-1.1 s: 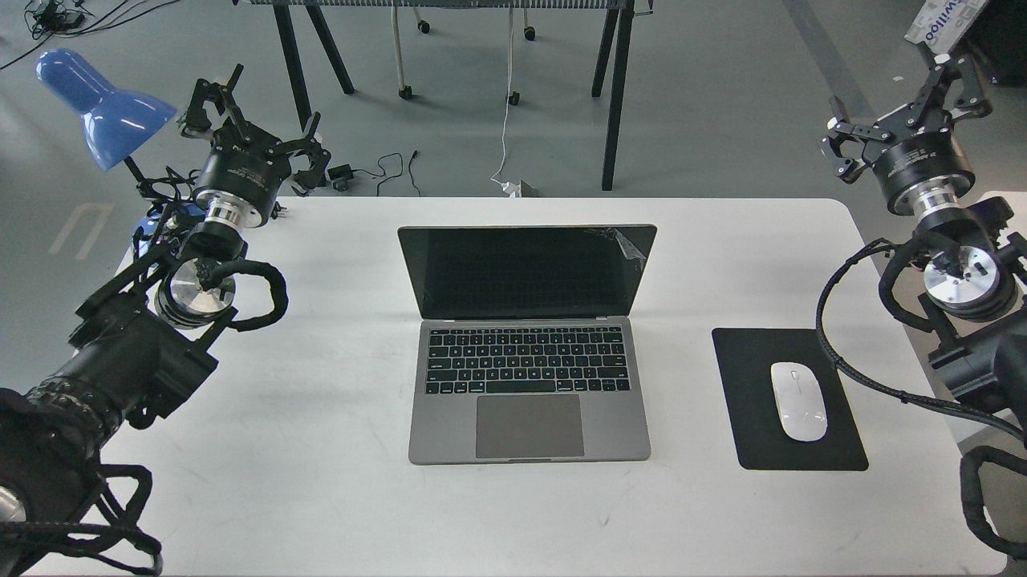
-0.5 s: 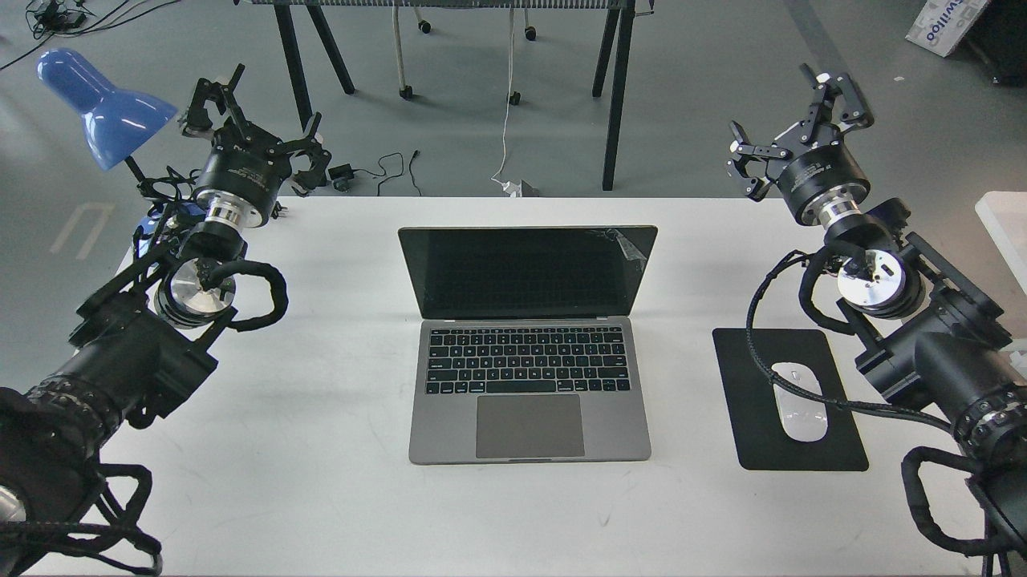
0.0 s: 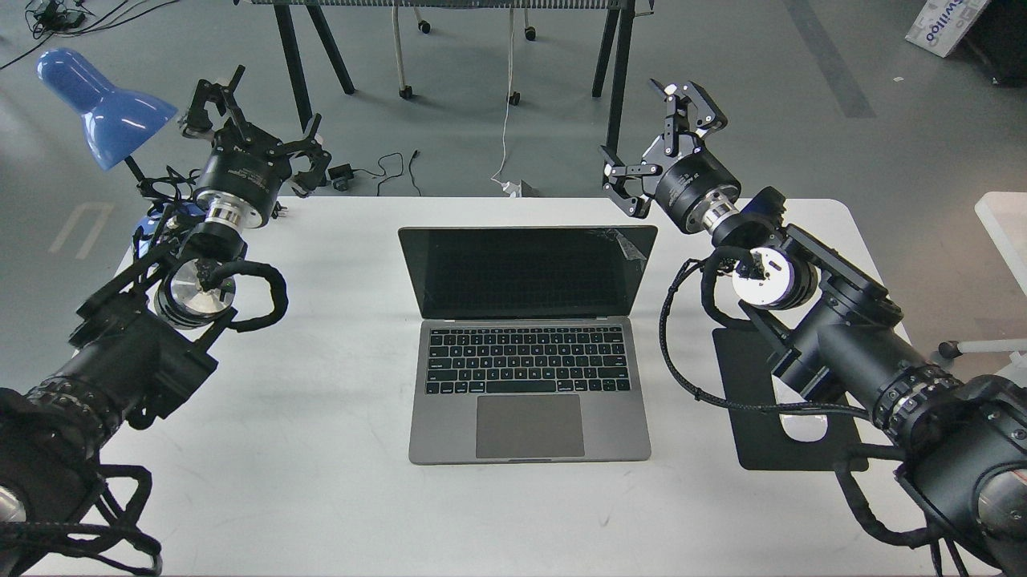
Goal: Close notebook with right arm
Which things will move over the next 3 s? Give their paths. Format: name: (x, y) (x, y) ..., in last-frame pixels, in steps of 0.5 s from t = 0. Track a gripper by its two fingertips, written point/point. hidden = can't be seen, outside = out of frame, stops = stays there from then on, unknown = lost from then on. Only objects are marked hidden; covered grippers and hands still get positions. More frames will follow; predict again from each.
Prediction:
grey laptop: (528, 345) (528, 374) (528, 388) stops
robot's right gripper: (650, 84)/(604, 145) (656, 164)/(617, 228) (597, 289)/(581, 353) (606, 342)/(602, 402) (609, 308)/(598, 369) (802, 92)/(740, 152) unknown

